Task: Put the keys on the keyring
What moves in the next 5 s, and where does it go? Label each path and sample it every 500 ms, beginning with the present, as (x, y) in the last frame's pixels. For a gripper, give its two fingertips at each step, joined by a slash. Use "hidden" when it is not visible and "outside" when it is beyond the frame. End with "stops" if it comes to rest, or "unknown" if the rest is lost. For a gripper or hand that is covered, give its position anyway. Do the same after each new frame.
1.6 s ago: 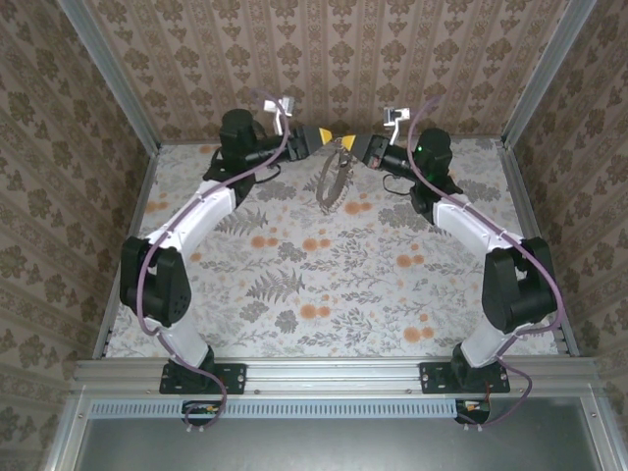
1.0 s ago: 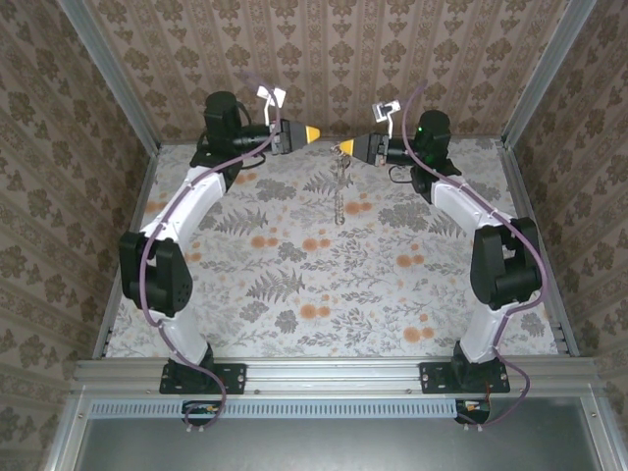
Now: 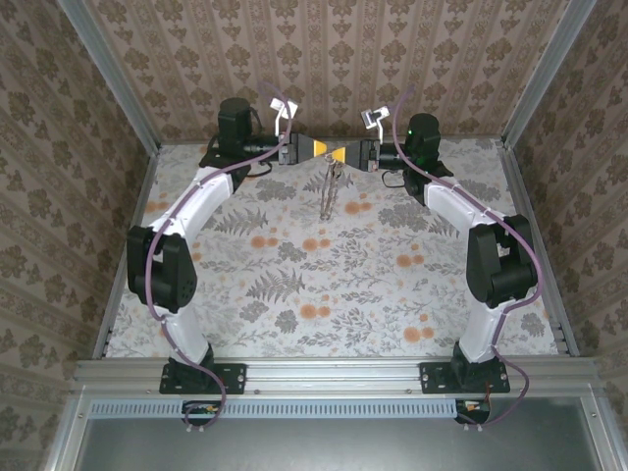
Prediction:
metal keyring holder with small rings: (330, 188) (329, 190) (329, 192) (331, 192) (338, 189) (333, 183) (325, 181) (316, 178) (313, 178) (319, 180) (320, 180)
key with black tag: (337, 172) (336, 172) (336, 172) (336, 172) (338, 173) (335, 168) (330, 165) (322, 168) (324, 166) (332, 164) (329, 166)
robot's right gripper: (333, 155)/(333, 155) (332, 155)/(332, 155) (332, 154)/(332, 154) (332, 153)/(332, 153) (335, 156)/(336, 157) (338, 161)/(338, 162) (335, 162)/(335, 162) (326, 164)/(326, 164) (325, 171)/(326, 172) (344, 175)/(347, 176) (345, 145)/(347, 148)

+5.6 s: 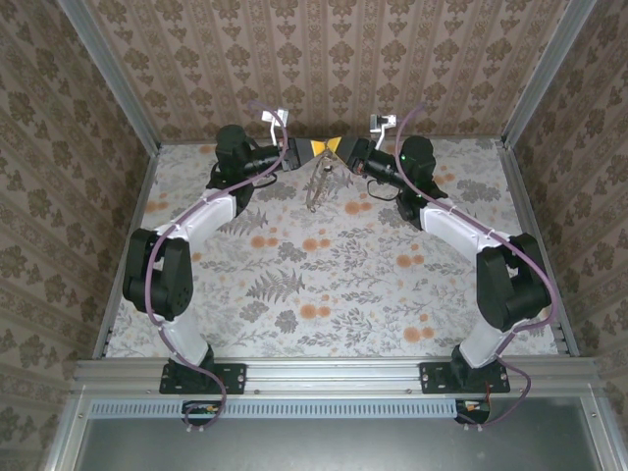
metal keyring holder with small rings: (319, 181) (320, 181) (327, 185) (324, 187) (321, 189) (318, 190) (321, 191) (324, 191) (328, 191) (329, 188) (329, 184)
robot's left gripper: (324, 147)/(324, 147) (323, 146)/(323, 146) (307, 139)/(310, 138) (307, 141)/(309, 142) (318, 147)/(320, 149) (321, 152)/(322, 154) (324, 157)/(325, 158) (324, 157)/(325, 158) (329, 156)/(329, 156) (332, 152)/(332, 152) (332, 151)/(332, 151)
robot's right gripper: (329, 143)/(330, 145) (327, 144)/(328, 145) (331, 150)/(331, 150) (329, 148)/(329, 148) (328, 153)/(328, 153) (328, 153)/(329, 153) (328, 154)/(328, 153) (328, 154)/(328, 154) (331, 153)/(333, 153) (340, 164)/(342, 165) (338, 167)/(341, 167)

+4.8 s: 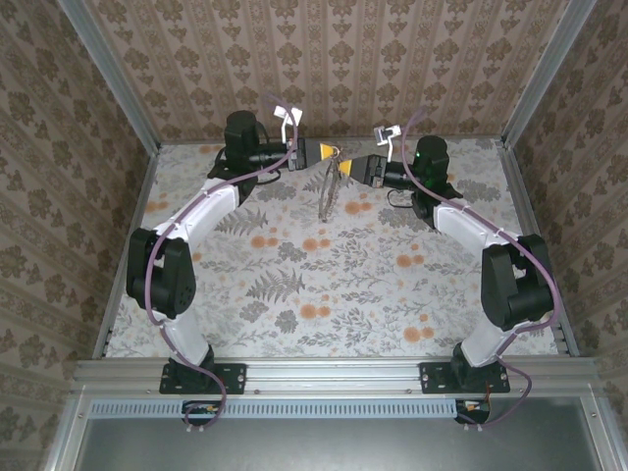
key with black tag: (339, 170) (338, 169) (331, 171) (325, 172) (327, 172) (336, 171) (334, 168) (333, 165) stops
robot's left gripper: (332, 151)/(332, 151) (332, 150)/(332, 150) (331, 149)/(331, 149) (330, 151)/(330, 151) (331, 152)/(331, 152) (330, 148)/(330, 148) (329, 146)/(329, 146) (329, 146)/(329, 146) (329, 146)/(329, 146) (328, 144)/(328, 144) (311, 140)/(314, 140)
robot's right gripper: (340, 166)/(343, 167) (336, 166)/(339, 166) (332, 171)/(333, 171) (325, 175)/(325, 175) (321, 176)/(323, 176) (346, 182)/(351, 182) (352, 148)/(357, 150) (337, 142)/(341, 145) (333, 144)/(335, 146) (331, 143)/(331, 143) (332, 139)/(332, 139)

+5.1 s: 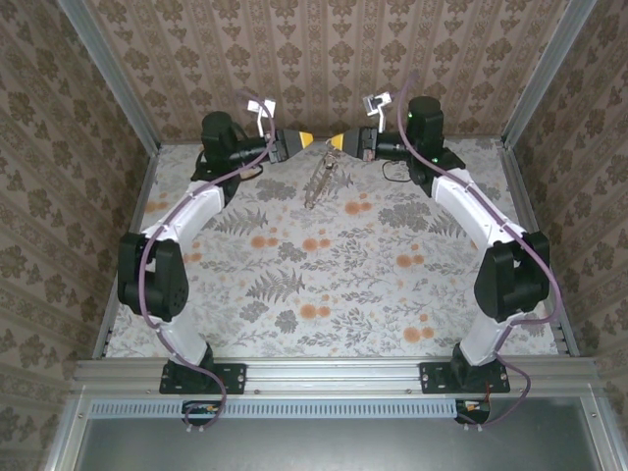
metal keyring holder with small rings: (321, 178) (335, 193) (339, 193) (336, 192) (325, 196) (332, 196) (330, 197) (336, 196) (339, 191) (334, 185) (335, 181)
key with black tag: (329, 162) (333, 178) (335, 178) (336, 176) (333, 178) (333, 179) (333, 179) (336, 177) (337, 173) (335, 169) (331, 168)
robot's left gripper: (310, 139)/(312, 139) (319, 150)/(320, 152) (326, 158)/(327, 159) (329, 159)/(330, 160) (329, 156)/(330, 157) (329, 161)/(330, 162) (333, 163)/(333, 163) (333, 161)/(333, 161) (334, 156)/(334, 156) (337, 151)/(337, 151) (338, 150)/(338, 150)
robot's right gripper: (333, 141)/(333, 141) (335, 158)/(335, 158) (335, 159)/(335, 159) (334, 158)/(335, 158) (333, 160)/(333, 160) (333, 160)/(333, 160) (333, 160)/(333, 160) (335, 159)/(336, 159) (352, 164)/(355, 163) (338, 170)/(343, 169) (338, 170)/(338, 170)

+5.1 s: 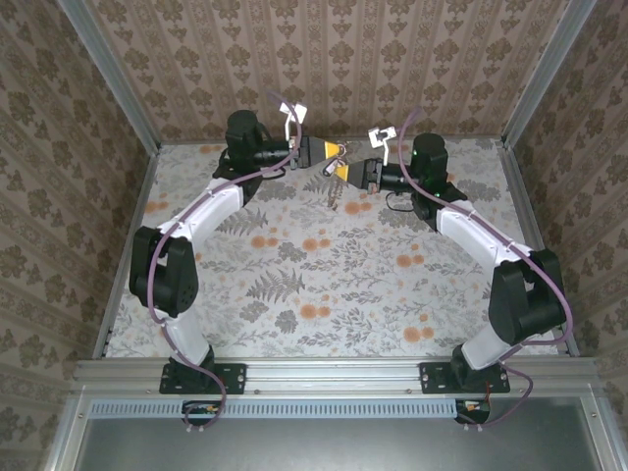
metal keyring holder with small rings: (337, 181) (323, 182) (325, 180) (330, 176) (335, 174) (338, 174) (342, 174) stops
key with black tag: (331, 168) (328, 170) (334, 166) (341, 160) (345, 158) (345, 157) (346, 157) (348, 160) (349, 165) stops
robot's left gripper: (338, 149)/(338, 149) (337, 150)/(337, 150) (339, 149)/(339, 149) (341, 141)/(341, 141) (345, 138)/(345, 138) (346, 138)/(346, 138) (346, 137)/(346, 137) (348, 138)/(348, 138) (350, 140)/(350, 140) stops
robot's right gripper: (338, 171)/(338, 170) (331, 173)/(332, 173) (332, 172)/(333, 172) (351, 176)/(356, 175) (352, 172)/(361, 169) (348, 157)/(357, 153) (347, 155)/(350, 153) (344, 156)/(345, 155) (346, 162)/(347, 162) stops

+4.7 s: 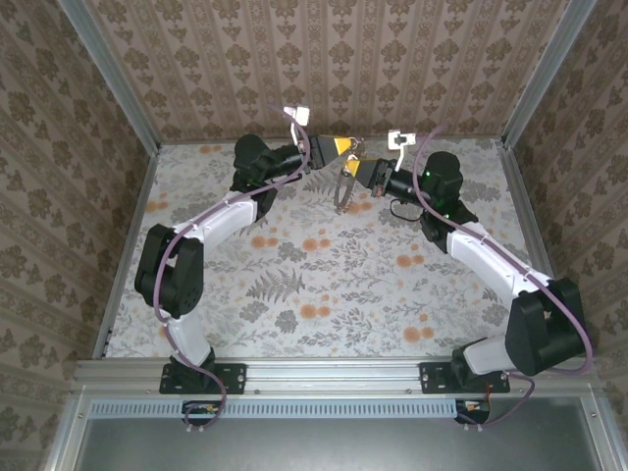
metal keyring holder with small rings: (346, 180) (342, 178) (345, 182) (348, 188) (346, 189) (344, 189) (344, 191) (346, 193) (346, 193) stops
robot's left gripper: (349, 142)/(349, 142) (347, 144)/(347, 144) (345, 146)/(345, 146) (345, 150)/(345, 150) (345, 151)/(345, 151) (345, 152)/(345, 152) (345, 155)/(345, 155) (345, 160)/(345, 160) stops
robot's right gripper: (349, 163)/(350, 163) (350, 162)/(350, 162) (353, 159)/(353, 159) (353, 156)/(353, 156) (353, 154)/(354, 154) (353, 150)/(354, 150) (354, 153)/(354, 153) (358, 168)/(358, 167) (356, 160)/(357, 160) (355, 159)/(355, 158) (356, 169)/(356, 169)

